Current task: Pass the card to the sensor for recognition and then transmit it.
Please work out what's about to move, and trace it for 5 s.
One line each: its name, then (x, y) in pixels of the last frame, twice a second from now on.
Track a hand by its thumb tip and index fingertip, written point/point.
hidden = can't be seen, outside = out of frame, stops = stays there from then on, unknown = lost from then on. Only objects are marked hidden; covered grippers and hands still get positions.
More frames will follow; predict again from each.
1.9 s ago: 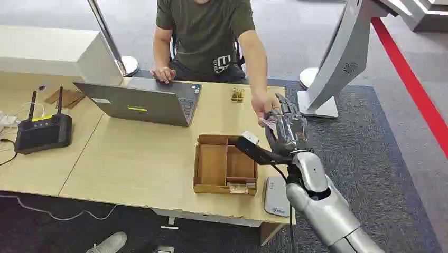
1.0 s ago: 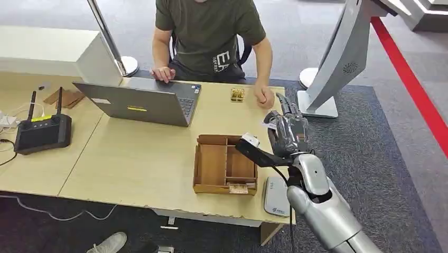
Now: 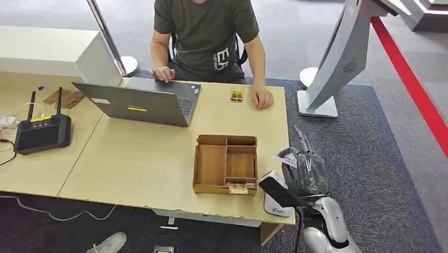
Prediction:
white card: (286, 160) (278, 175) (274, 187) (274, 176) (275, 165) (265, 145) (242, 109) (232, 108) (228, 108) (220, 84) (247, 89)
robot hand: (284, 162)/(280, 154) (278, 178)/(274, 170) (272, 190)/(269, 182) (273, 179)/(270, 171) (274, 168)/(270, 160) (264, 149)/(260, 143) (240, 113)/(235, 107) (230, 113)/(224, 107) (226, 114)/(219, 108) (225, 129)/(234, 93) (251, 153)/(264, 106)
human hand on the right: (255, 104)/(260, 108) (255, 104)/(259, 108) (254, 104)/(259, 108) (254, 104)/(259, 108) (254, 104)/(259, 108) (254, 104)/(258, 108) (232, 80)/(236, 88) (222, 98)/(223, 105) (220, 98)/(225, 104) (221, 78)/(224, 84) (246, 84)/(250, 85)

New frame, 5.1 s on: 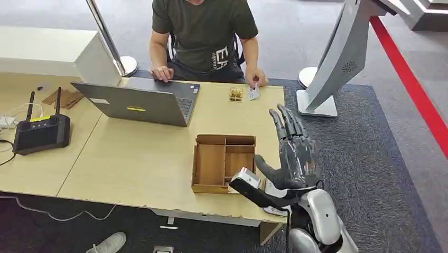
robot hand: (257, 158)/(271, 110) (252, 181)/(258, 132) (248, 205)/(245, 154) (242, 224)/(233, 173) (232, 224)/(222, 177) (223, 216)/(214, 174) (229, 212)/(216, 174) (234, 210)/(222, 173) (237, 203)/(228, 166) stops
human hand on the left: (173, 73)/(167, 81) (173, 73)/(167, 81) (173, 73)/(167, 81) (173, 73)/(167, 81) (173, 72)/(167, 79) (176, 67)/(170, 71) (186, 72)/(180, 75) (187, 74)/(182, 78) (188, 78)/(183, 82) (188, 79)/(183, 83) (183, 79)/(178, 84)
human hand on the right: (252, 87)/(257, 86) (251, 90)/(256, 93) (250, 94)/(254, 100) (248, 97)/(253, 106) stops

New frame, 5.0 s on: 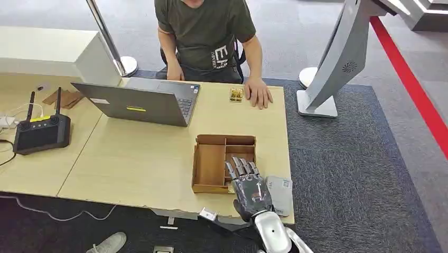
robot hand: (235, 201)/(226, 163) (236, 201)/(227, 162) (235, 196)/(227, 164) (236, 191)/(231, 179) (234, 189)/(229, 176) (232, 176)/(226, 164) (233, 172)/(229, 153) (246, 173)/(249, 128) (268, 177)/(267, 127) (263, 189)/(255, 140) (252, 199)/(240, 153)

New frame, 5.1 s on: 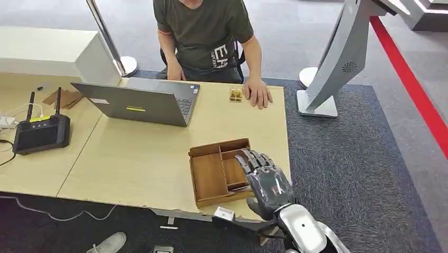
tan card: (242, 188) (242, 188) (242, 188) (242, 188) (242, 188) (242, 188) (241, 189) (238, 189) (238, 180) (239, 163) (239, 149)
robot hand: (249, 201)/(237, 156) (244, 204)/(231, 162) (241, 204)/(229, 164) (240, 203)/(228, 163) (241, 203)/(231, 163) (243, 201)/(234, 164) (243, 197)/(236, 172) (241, 193)/(237, 180) (240, 182)/(236, 169) (242, 163)/(238, 150) (241, 149)/(237, 137)

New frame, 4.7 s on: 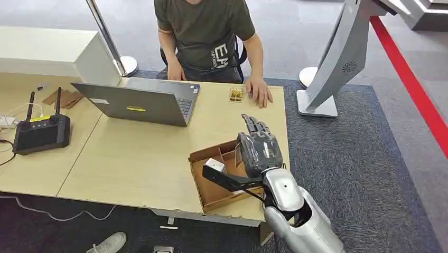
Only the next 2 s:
tan card: (239, 154) (238, 145) (236, 135) (238, 106) (227, 90)
robot hand: (242, 154)/(238, 142) (241, 145)/(237, 133) (239, 136)/(236, 124) (241, 133)/(242, 103) (286, 134)/(303, 126)
human hand on the right: (248, 92)/(254, 104) (242, 103)/(248, 111) (236, 113)/(241, 118) (235, 99)/(241, 103) (225, 87)/(232, 90)

